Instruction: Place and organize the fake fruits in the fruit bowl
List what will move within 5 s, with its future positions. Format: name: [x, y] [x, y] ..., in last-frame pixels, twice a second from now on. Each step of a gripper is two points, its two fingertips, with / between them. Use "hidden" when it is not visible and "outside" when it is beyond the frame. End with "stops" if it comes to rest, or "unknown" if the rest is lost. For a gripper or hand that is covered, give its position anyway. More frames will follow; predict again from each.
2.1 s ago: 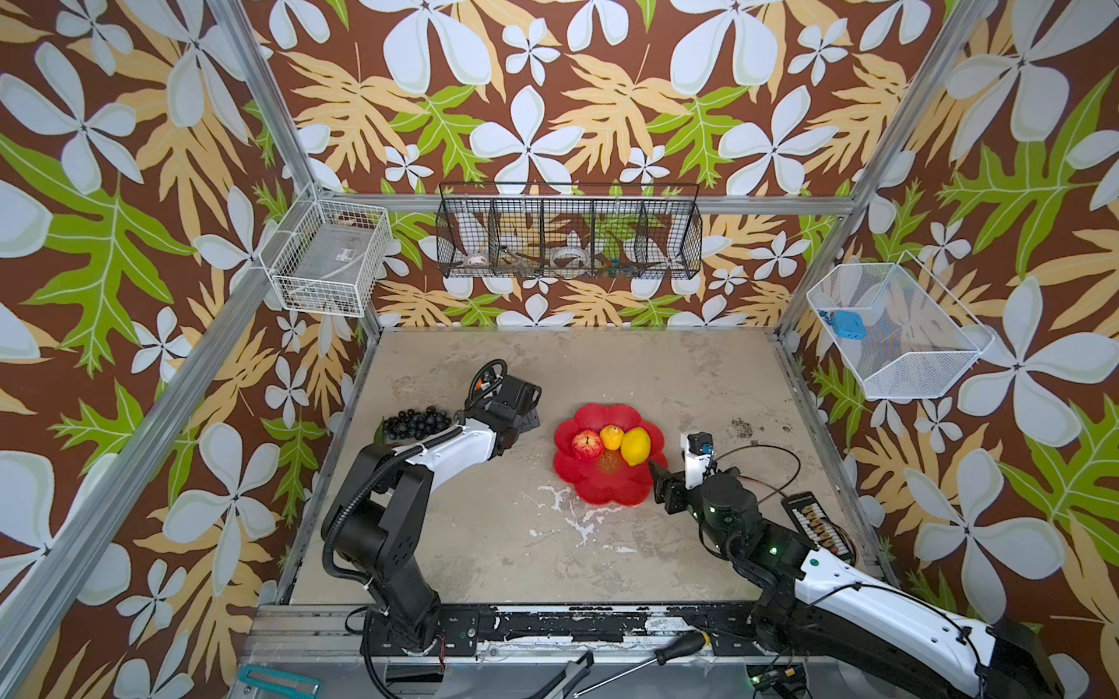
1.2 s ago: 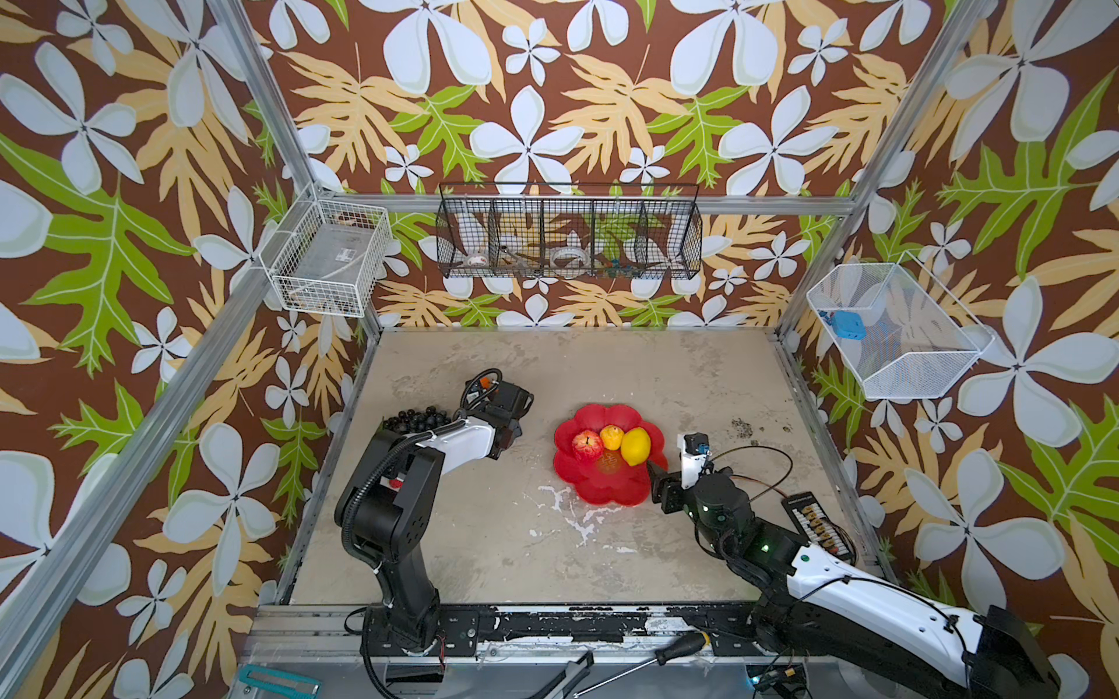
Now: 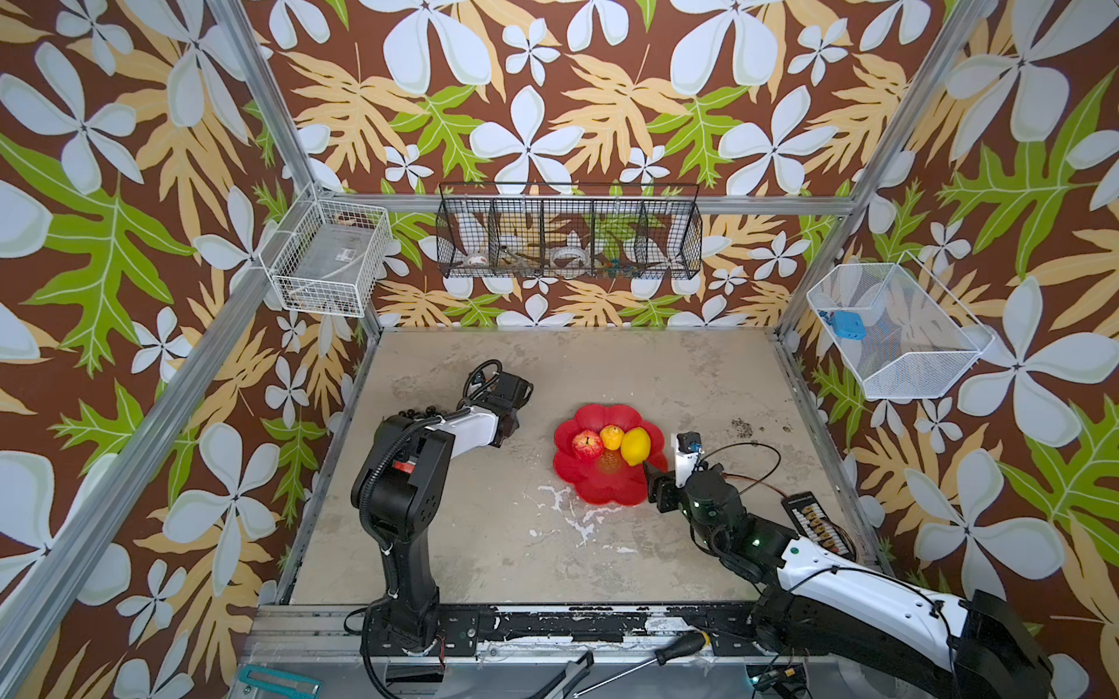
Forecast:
dark fake mangosteen with green top: hidden hidden hidden [565, 451] [593, 476] [594, 480] [594, 481] [595, 482] [596, 479] [602, 473] [615, 463]
robot's left gripper: [471, 426]/[500, 416] [471, 429]/[493, 421] [486, 428]/[510, 421] [561, 443]/[582, 453] [588, 467]/[602, 487] [590, 472]/[603, 494] [590, 473]/[603, 496] [590, 475]/[603, 498] [588, 470]/[603, 499] [565, 455]/[593, 487] [502, 438]/[544, 451]
robot's right gripper: [644, 464]/[675, 457] [643, 464]/[674, 457] [644, 451]/[676, 445] [626, 441]/[652, 432] [612, 460]/[628, 449] [611, 467]/[620, 459] [609, 474]/[615, 467] [607, 475]/[611, 472] [607, 473]/[608, 472] [615, 455]/[616, 454] [625, 452]/[627, 451]

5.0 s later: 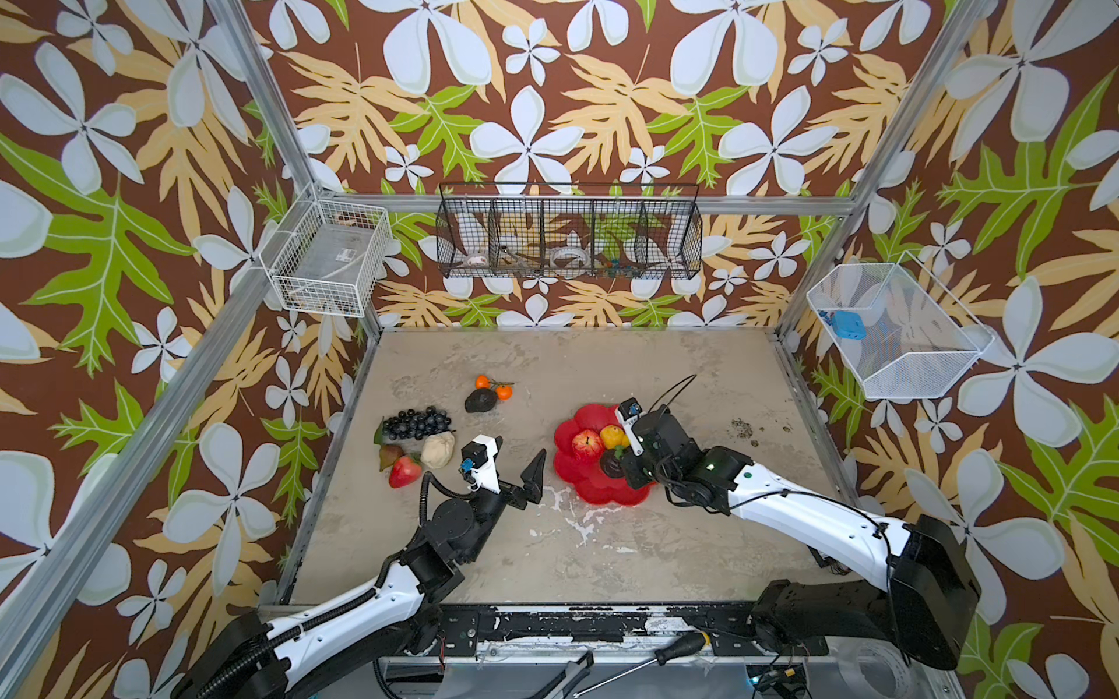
robot's left gripper: [503, 438]/[544, 451] [499, 439]/[541, 449] [498, 439]/[540, 449] [497, 439]/[540, 449] [497, 439]/[539, 449] [497, 439]/[539, 449] [495, 440]/[538, 448] [498, 419]/[540, 413] [431, 440]/[469, 416] [415, 446]/[451, 419] [427, 451]/[463, 426]
robot's right gripper: [625, 452]/[627, 451] [626, 462]/[627, 461] [619, 456]/[621, 455] [613, 446]/[614, 445] [612, 445]/[614, 444] [606, 449]/[618, 442] [600, 442]/[621, 431] [637, 450]/[665, 440] [652, 467]/[683, 460] stops

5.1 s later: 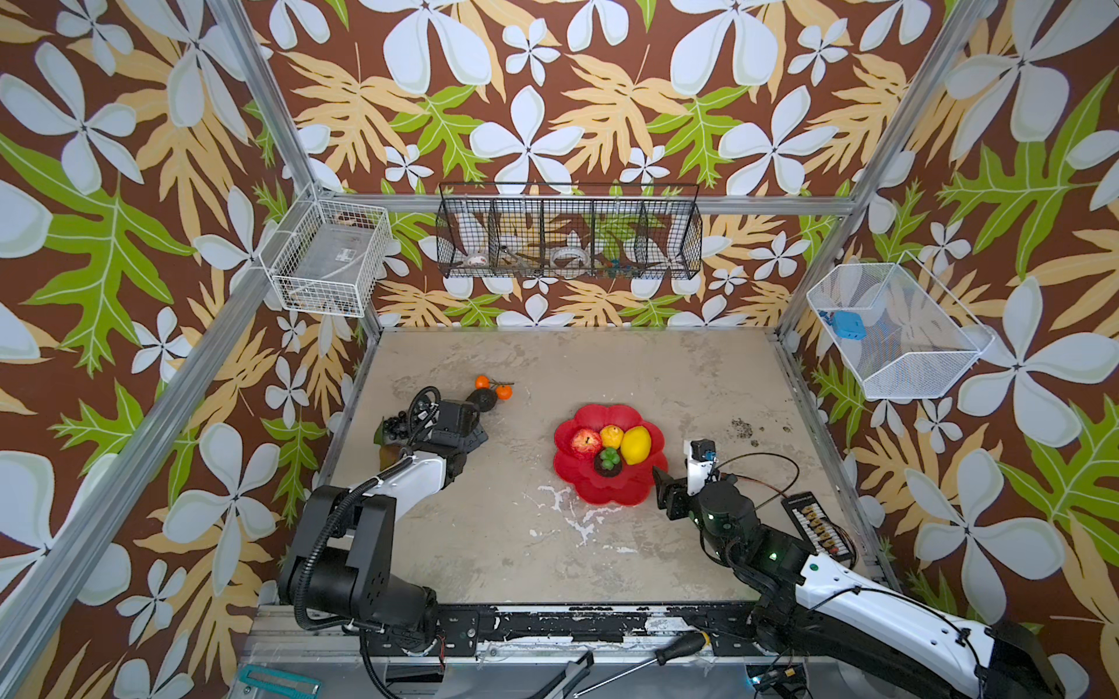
beige fake pear: hidden hidden hidden hidden [502, 430] [532, 451] [564, 474] [570, 485] stops
robot's left gripper: [434, 450]/[470, 426] [437, 458]/[472, 436] [444, 455]/[475, 437] [447, 454]/[473, 439] [475, 446]/[500, 436] [538, 449]/[563, 458] [561, 466]/[580, 488] [568, 473]/[584, 498] stops
robot's right gripper: [653, 469]/[684, 462] [652, 470]/[683, 463] [652, 470]/[682, 464] [651, 469]/[681, 463] [648, 460]/[679, 455] [630, 448]/[659, 439] [608, 460]/[624, 450] [597, 472]/[603, 464] [596, 477]/[600, 469] [594, 482]/[597, 477] [595, 480]/[596, 478]

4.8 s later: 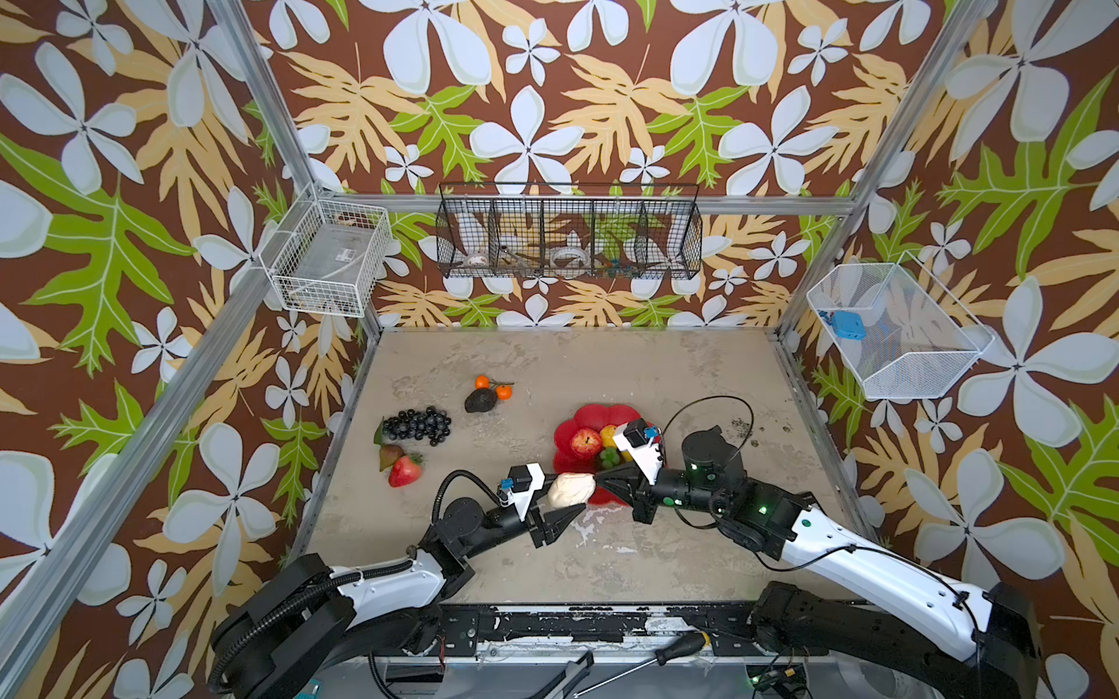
beige fake pear: [570, 489] [587, 475] [600, 472] [591, 474] stops
robot's left gripper: [569, 477]/[584, 505] [563, 460]/[590, 498] [520, 446]/[559, 470] [511, 446]/[552, 465] [511, 446]/[552, 465] [510, 446]/[551, 465] [507, 446]/[549, 464] [518, 436]/[559, 444] [460, 443]/[504, 426] [389, 470]/[424, 436] [381, 469]/[412, 433]
robot's right gripper: [595, 480]/[596, 479] [600, 470]/[601, 468] [604, 464]/[605, 463] [594, 463]/[595, 462] [584, 460]/[585, 459] [584, 455]/[587, 453] [579, 455]/[594, 444] [610, 447]/[635, 433] [649, 459]/[682, 450] stops

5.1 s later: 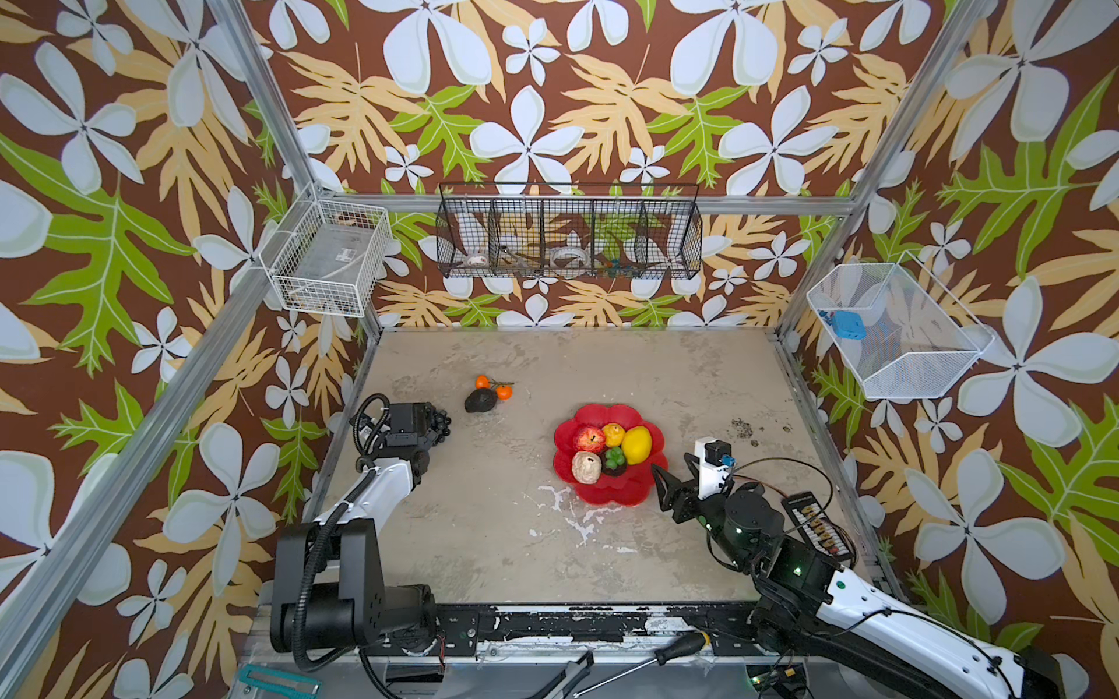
red fake strawberry: hidden hidden hidden hidden hidden hidden hidden [540, 443] [560, 459] [580, 474] [585, 480]
robot's left gripper: [382, 468]/[413, 433] [397, 471]/[428, 438] [435, 465]/[468, 437] [424, 462]/[461, 436] [428, 464]/[462, 444] [438, 460]/[464, 446] [459, 455]/[483, 443] [543, 441]/[568, 448] [567, 469]/[587, 487] [575, 470]/[594, 490] [579, 474]/[596, 496]
robot's right gripper: [652, 466]/[683, 456] [650, 467]/[681, 457] [648, 468]/[679, 459] [647, 470]/[678, 460] [646, 470]/[678, 460] [645, 470]/[677, 461] [644, 469]/[676, 459] [635, 454]/[665, 444] [607, 466]/[627, 456] [595, 474]/[606, 467] [591, 471]/[598, 467]

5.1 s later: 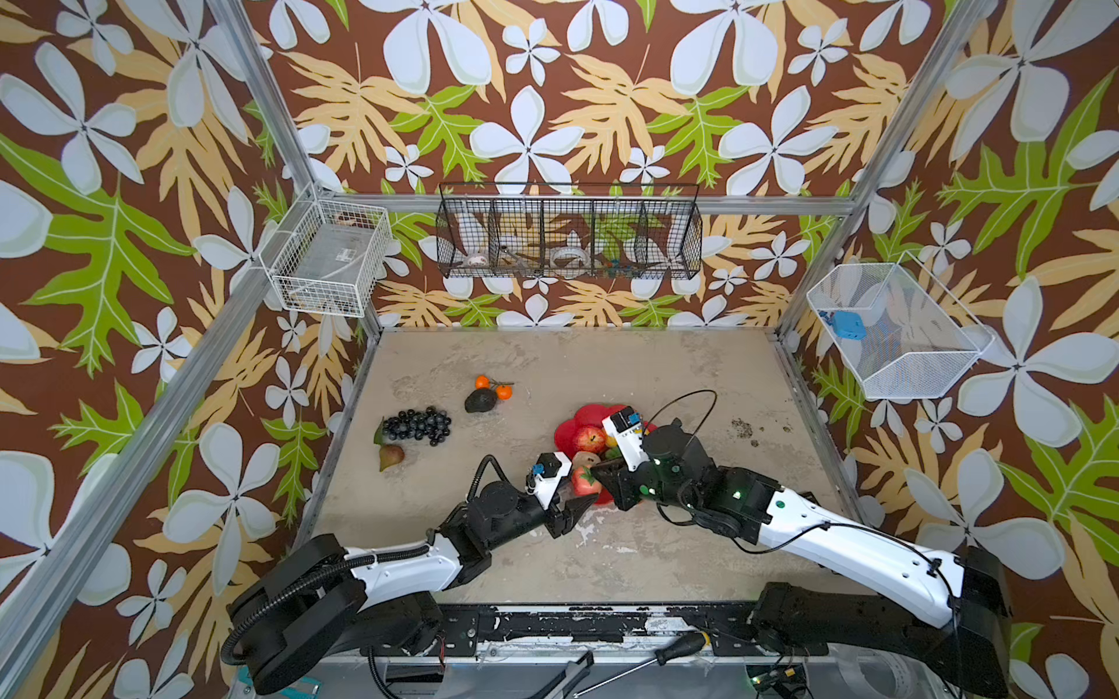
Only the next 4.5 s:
red fake strawberry: [586, 481] [586, 481] [611, 458] [635, 447] [641, 462] stops
robot's left gripper: [579, 474]/[597, 496] [579, 475]/[597, 497] [567, 463]/[596, 497] [520, 447]/[561, 467] [511, 445]/[554, 461] [511, 446]/[554, 461] [511, 446]/[554, 462] [512, 447]/[554, 462] [513, 446]/[556, 462] [528, 417]/[572, 426]
robot's right gripper: [591, 472]/[596, 468] [591, 473]/[592, 472] [603, 455]/[604, 454] [632, 433]/[633, 432] [638, 457]/[639, 456] [641, 460]/[643, 460] [646, 456]/[648, 456] [646, 455]/[652, 455] [643, 452]/[659, 450] [657, 438]/[679, 435]

